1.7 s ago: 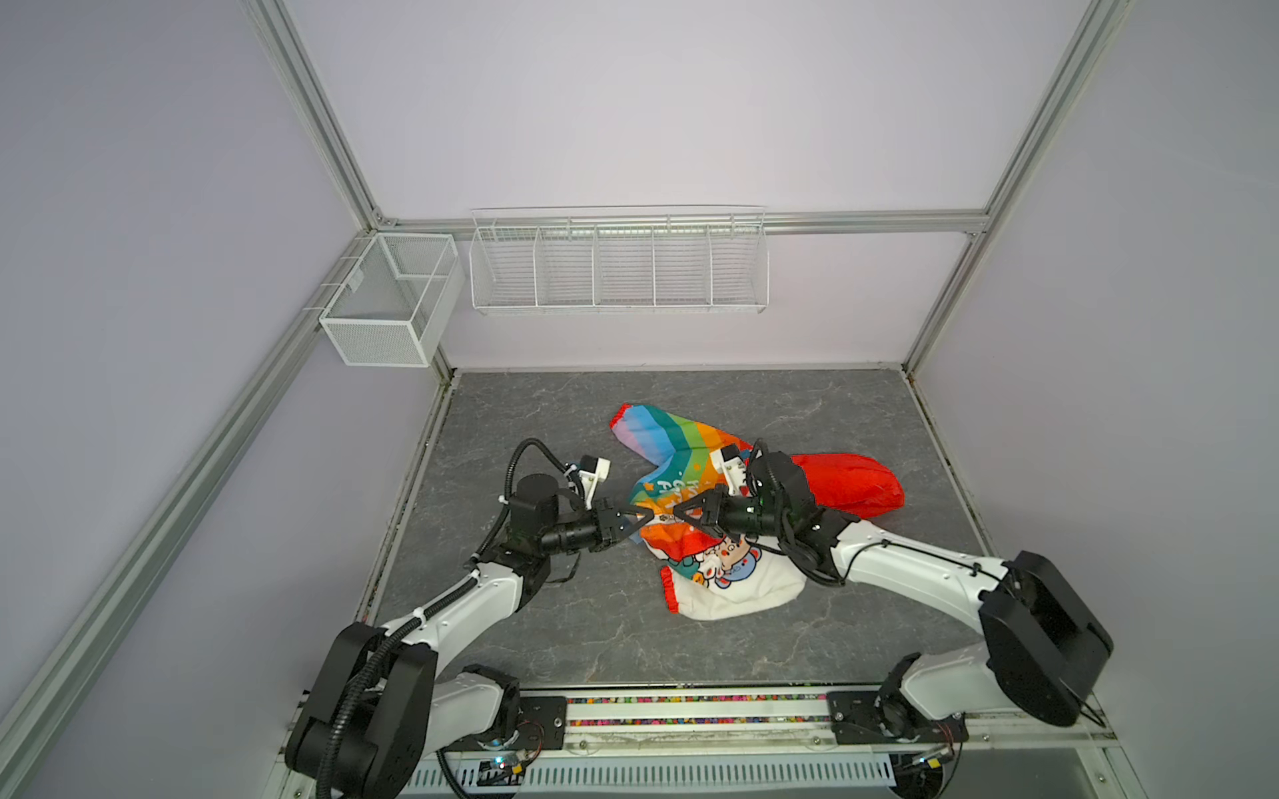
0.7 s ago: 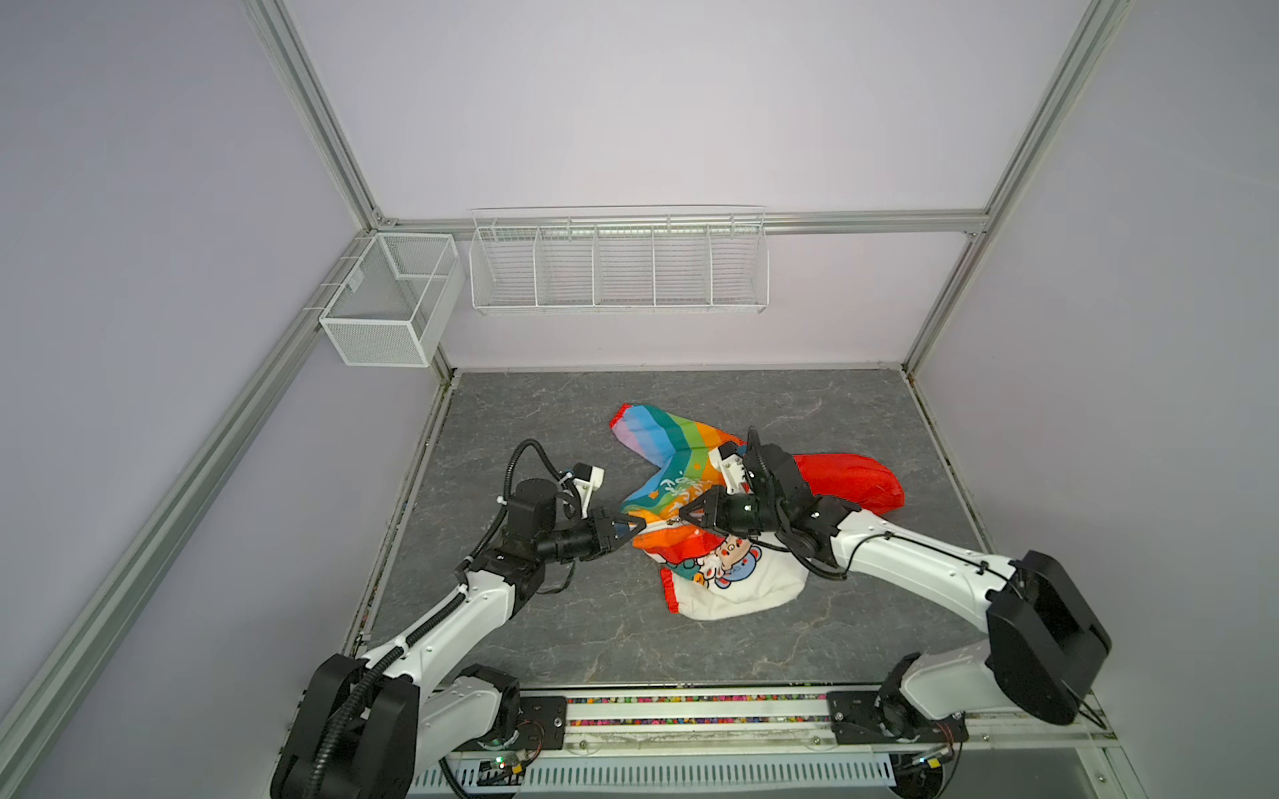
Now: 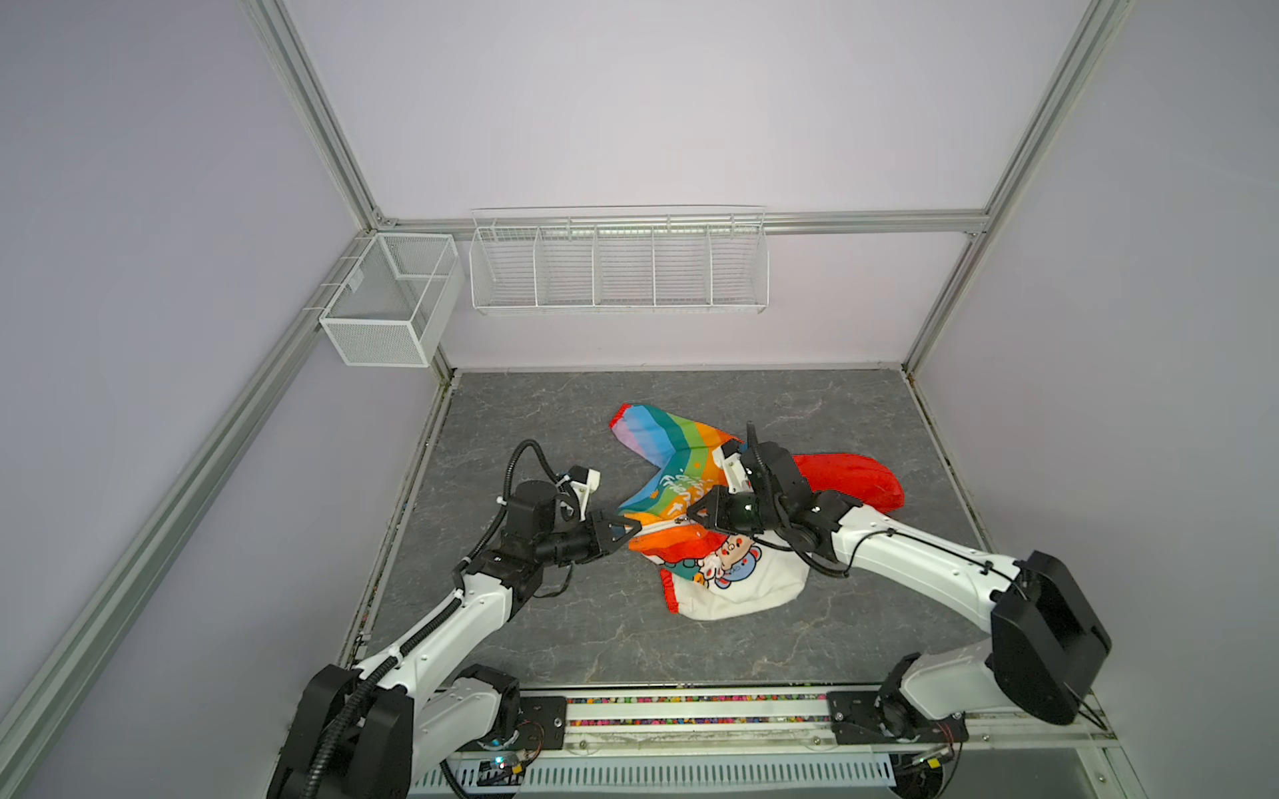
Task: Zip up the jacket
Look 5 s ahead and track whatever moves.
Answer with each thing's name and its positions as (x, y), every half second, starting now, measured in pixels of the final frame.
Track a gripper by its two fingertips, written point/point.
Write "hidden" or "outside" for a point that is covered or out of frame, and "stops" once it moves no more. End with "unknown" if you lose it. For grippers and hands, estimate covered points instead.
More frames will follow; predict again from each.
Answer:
right gripper: (687, 509)/(687, 513) (692, 508)/(692, 512) (696, 507)/(696, 511) (699, 506)/(699, 510) (702, 504)/(702, 508) (708, 502)/(708, 506) (715, 501)/(715, 505) (720, 501)/(720, 505) (725, 499)/(725, 503) (731, 498)/(731, 502) (739, 497)/(739, 501)

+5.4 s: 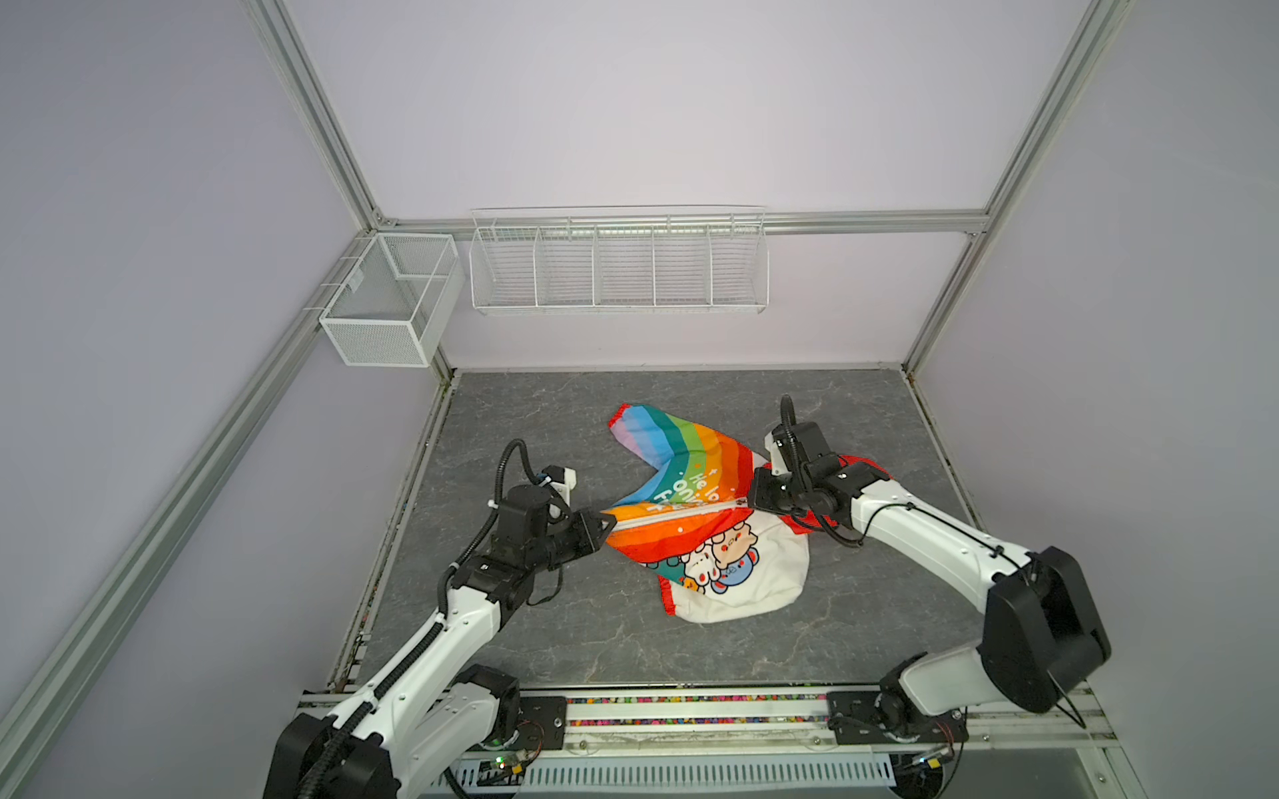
rainbow hooded jacket: (735, 511) (733, 511) (733, 511) (733, 511) (733, 511) (729, 481) (723, 448) (716, 454) (714, 478) (717, 493) (717, 495)
left gripper: (618, 519)/(618, 523) (616, 519)/(616, 523) (616, 519)/(616, 523) (616, 519)/(616, 523) (615, 515)/(615, 519) (615, 442)/(615, 447) (616, 411)/(616, 416) (613, 478)/(613, 482) (607, 516)/(606, 524) (604, 526)/(600, 543) (574, 463)/(584, 491)
right gripper: (747, 495)/(747, 499) (757, 493)/(757, 497) (765, 492)/(765, 496) (772, 490)/(772, 494) (776, 484)/(776, 488) (786, 421)/(786, 426) (794, 390)/(794, 395) (787, 453)/(787, 457) (786, 507)/(785, 514) (794, 516)/(792, 529) (850, 452)/(839, 480)

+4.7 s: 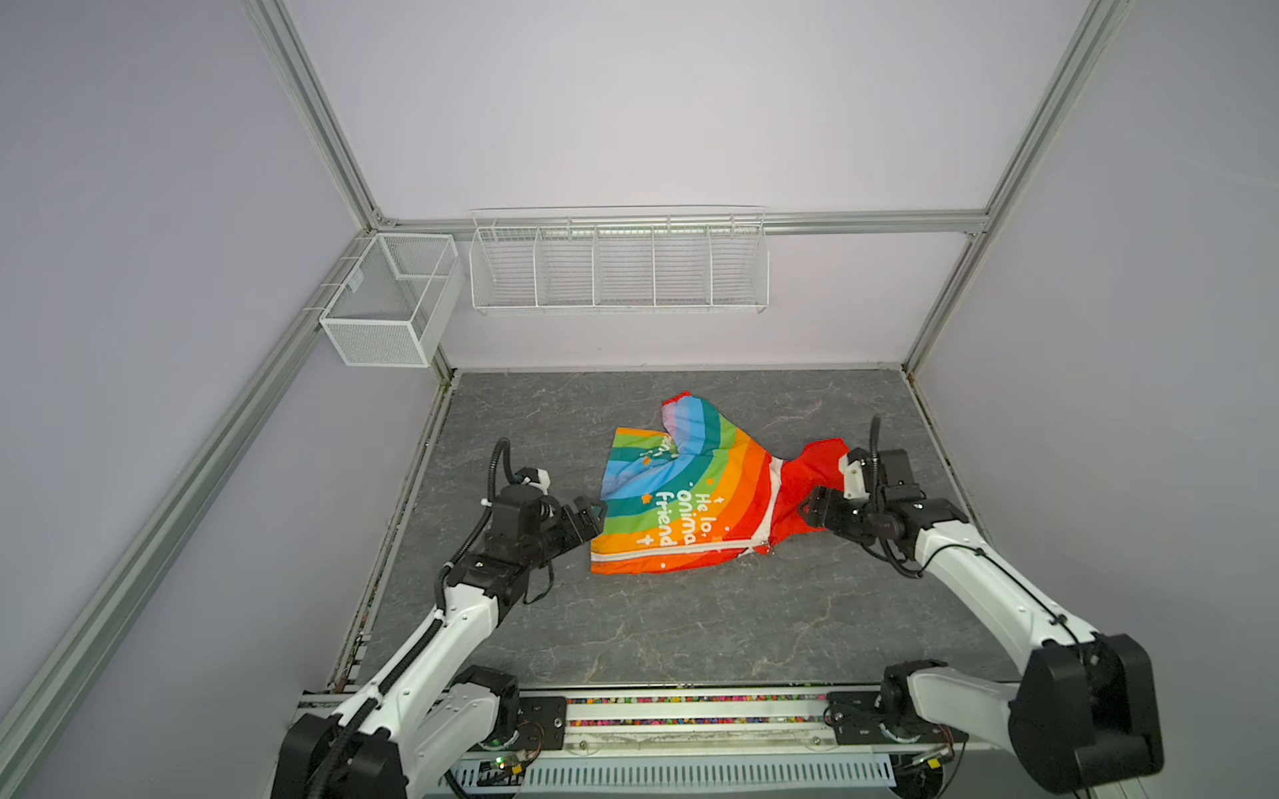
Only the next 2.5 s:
left gripper: (583, 499)/(604, 513) (567, 439)/(572, 475) (491, 463)/(533, 482) (484, 457)/(527, 466) stops
right gripper: (815, 491)/(801, 511) (873, 425)/(863, 459) (891, 445)/(851, 478) (879, 464)/(840, 481) (871, 475)/(833, 483) (871, 475)/(832, 483)

